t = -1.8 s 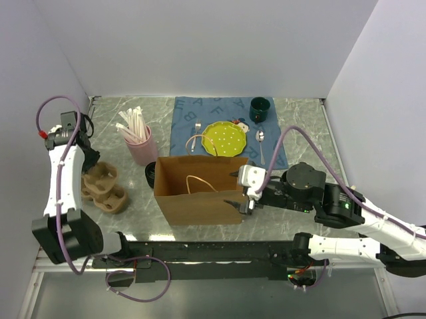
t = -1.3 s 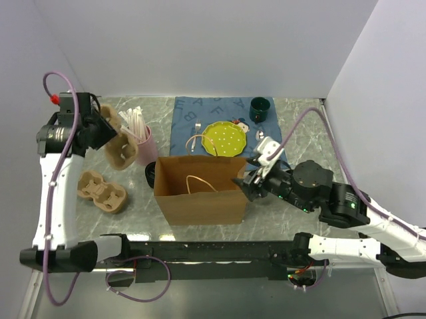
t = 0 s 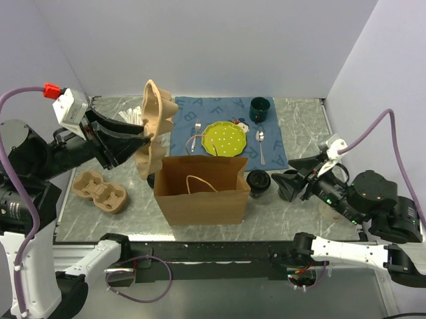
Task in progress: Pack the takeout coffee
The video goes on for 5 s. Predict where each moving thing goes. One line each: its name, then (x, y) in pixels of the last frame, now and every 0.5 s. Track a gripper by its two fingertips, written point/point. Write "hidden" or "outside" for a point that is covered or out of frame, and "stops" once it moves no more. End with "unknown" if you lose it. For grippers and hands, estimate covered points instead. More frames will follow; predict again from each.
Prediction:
brown pulp cup carrier: (154, 130) (175, 141) (188, 153) (192, 162) (193, 164) (195, 166) (198, 173) (202, 186) (204, 191) (207, 191) (210, 188)
robot's left gripper: (144, 128)/(149, 135) (165, 129)/(169, 137) (184, 152)/(185, 161) (184, 159)/(185, 169) (183, 156)/(184, 165) (184, 155)/(186, 164) (194, 169)/(195, 177) (202, 177)/(203, 181) (181, 151)/(193, 159) (148, 167)/(166, 167) (168, 180)/(176, 180)
robot's right gripper: (270, 172)/(285, 160) (270, 175)/(285, 163) (247, 171)/(264, 163) (239, 173)/(256, 168) (238, 176)/(244, 174) (243, 176)/(246, 175) (244, 172)/(246, 172) (245, 171)/(246, 171) (244, 172)/(247, 171) (246, 175)/(246, 175) (245, 180)/(245, 180)

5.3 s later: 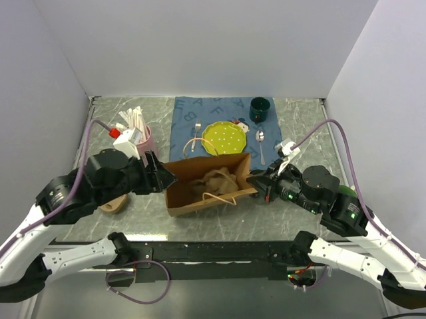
brown pulp cup carrier: (212, 185) (216, 197) (219, 200) (220, 198) (221, 196) (218, 195) (218, 195) (218, 193) (215, 193) (210, 195) (207, 198)
brown paper bag: (210, 184) (211, 201) (214, 208) (211, 201) (206, 197) (205, 197) (206, 196) (207, 192) (205, 192) (201, 195) (200, 198)
robot's left gripper: (160, 178)/(176, 177) (120, 176)/(136, 169) (131, 180)/(152, 174) (125, 174)/(147, 167) (123, 180)/(147, 173) (131, 193)/(151, 186) (148, 203)/(164, 197) (165, 186)/(165, 186) (162, 199)/(162, 199) (157, 193)/(159, 192) (153, 180)/(155, 179)
robot's right gripper: (246, 178)/(246, 178) (247, 195)/(247, 195) (252, 199)/(252, 199) (244, 183)/(244, 183) (247, 179)/(247, 179) (245, 177)/(245, 177) (245, 175)/(245, 175) (245, 170)/(245, 170) (241, 169)/(241, 169) (241, 189)/(241, 189) (235, 184)/(236, 184)

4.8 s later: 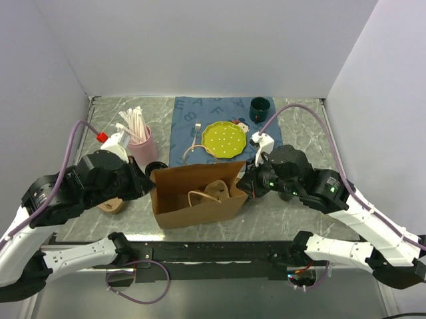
brown pulp cup carrier: (208, 195) (205, 205) (205, 218) (218, 214) (221, 212) (215, 207) (209, 207) (204, 203) (208, 206) (208, 205) hidden
brown paper bag: (198, 195) (202, 205) (203, 229) (214, 227) (221, 215) (219, 222) (211, 215) (203, 201) (213, 198) (213, 199) (209, 190)
black lidded coffee cup: hidden hidden (246, 190) (248, 188) hidden hidden hidden (254, 187) (258, 189) (263, 196) (265, 200)
robot's left gripper: (154, 184)/(155, 184) (148, 201)/(163, 197) (132, 193)/(149, 187) (135, 194)/(155, 188) (133, 195)/(153, 189) (129, 195)/(148, 189) (126, 196)/(145, 188) (130, 193)/(152, 183) (127, 173)/(152, 160) (121, 169)/(146, 156) (126, 175)/(149, 166)
robot's right gripper: (237, 184)/(237, 184) (240, 199)/(242, 198) (247, 209)/(247, 209) (251, 193)/(251, 193) (243, 171)/(243, 171) (243, 179)/(243, 179) (241, 178)/(241, 178) (237, 173)/(237, 173) (243, 167)/(243, 167) (238, 165)/(239, 165) (237, 151)/(246, 153)

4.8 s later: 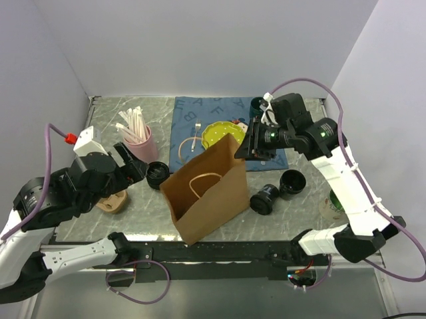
brown pulp cup carrier: hidden (210, 202) (212, 200) (216, 201) (212, 204) (208, 203) (208, 203) (196, 196) hidden hidden hidden
brown paper bag: (206, 190) (214, 189) (214, 189) (219, 193) (216, 194) (212, 191) (212, 191) (203, 180) (197, 174) stops
robot's left gripper: (123, 175)/(147, 165) (139, 183)/(158, 171) (151, 189)/(164, 179) (161, 194)/(176, 189) (155, 180)/(174, 176) (153, 179)/(172, 178) (161, 187)/(171, 188) (164, 162)/(165, 163) (150, 148)/(174, 152) (143, 161)/(164, 156) (143, 178)/(164, 171)
robot's right gripper: (236, 156)/(243, 157) (246, 149)/(257, 149) (254, 154)/(266, 152) (268, 171)/(281, 168) (268, 168)/(281, 166) (265, 158)/(278, 157) (265, 162)/(278, 160) (265, 164)/(279, 163) (260, 160)/(274, 159) (245, 141)/(259, 140) (253, 154)/(267, 152)

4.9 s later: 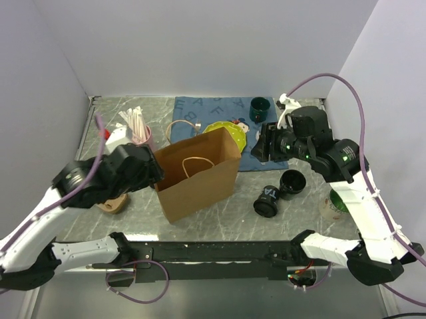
black lidded coffee cup: (267, 201) (267, 201) (267, 201) (267, 201) (266, 202) (262, 200) (258, 198) (256, 196) stops
robot's left gripper: (141, 179)/(162, 171) (142, 171)/(158, 164) (134, 160)/(159, 154) (112, 152)/(139, 150) (106, 150)/(136, 149) (105, 149)/(134, 148) (100, 147)/(129, 147) (97, 148)/(126, 148) stops
robot's right gripper: (252, 151)/(266, 150) (265, 174)/(278, 171) (262, 192)/(275, 186) (266, 209)/(273, 197) (269, 210)/(272, 203) (269, 206)/(269, 206) (264, 205)/(265, 202) (257, 202)/(259, 198) (257, 199)/(257, 199) (254, 194)/(258, 191) (253, 195)/(259, 192)

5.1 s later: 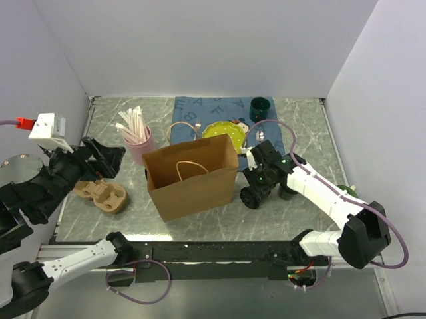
black lidded coffee cup: (255, 195) (254, 194) (253, 190) (249, 190) (242, 209) (236, 222) (235, 222) (241, 217) stops
robot's left gripper: (95, 147)/(124, 147) (94, 147)/(123, 147) (95, 145)/(124, 146) (96, 137)/(125, 141) (101, 133)/(131, 138) (102, 134)/(131, 140) (102, 135)/(131, 139) (103, 134)/(132, 138) (124, 141)/(153, 140) (122, 161)/(151, 156) (114, 168)/(142, 162)
robot's right gripper: (254, 195)/(259, 192) (252, 196)/(255, 194) (255, 195)/(255, 195) (253, 191)/(253, 191) (249, 214)/(249, 214) (243, 226)/(243, 226) (244, 224)/(244, 224) (249, 217)/(254, 219) (256, 196)/(270, 199) (243, 209)/(262, 208) (233, 211)/(254, 209)

